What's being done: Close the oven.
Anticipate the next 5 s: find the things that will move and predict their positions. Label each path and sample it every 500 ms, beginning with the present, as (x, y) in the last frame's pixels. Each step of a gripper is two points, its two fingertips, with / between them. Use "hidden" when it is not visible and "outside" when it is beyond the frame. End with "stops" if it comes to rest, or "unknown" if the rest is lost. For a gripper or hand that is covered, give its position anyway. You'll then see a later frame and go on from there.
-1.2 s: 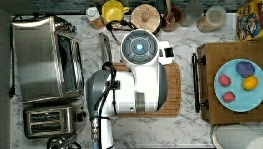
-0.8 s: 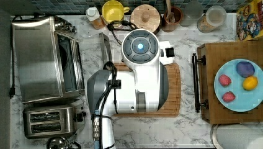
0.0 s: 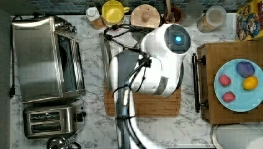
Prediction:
glass toaster oven door: (95, 63) (95, 63) (95, 63) (95, 63) (95, 63) (95, 63) (95, 63) (95, 63) (94, 63) (90, 63) (83, 63)
gripper: (136, 54)/(132, 54) (134, 57)/(131, 57) (133, 57)/(130, 58) (129, 60)/(126, 60) (120, 66)/(117, 66) (115, 61)/(112, 61) (114, 61)/(111, 61) (113, 60)/(111, 60) (111, 60)/(108, 60) (103, 59)/(99, 59) (87, 58)/(84, 59)

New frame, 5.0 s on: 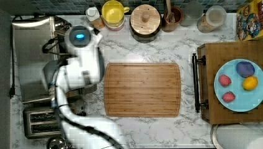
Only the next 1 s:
glass toaster oven door: (83, 63) (70, 65) (69, 65)
gripper: (87, 58)/(84, 59) (63, 65)/(59, 66) (65, 60)/(62, 60)

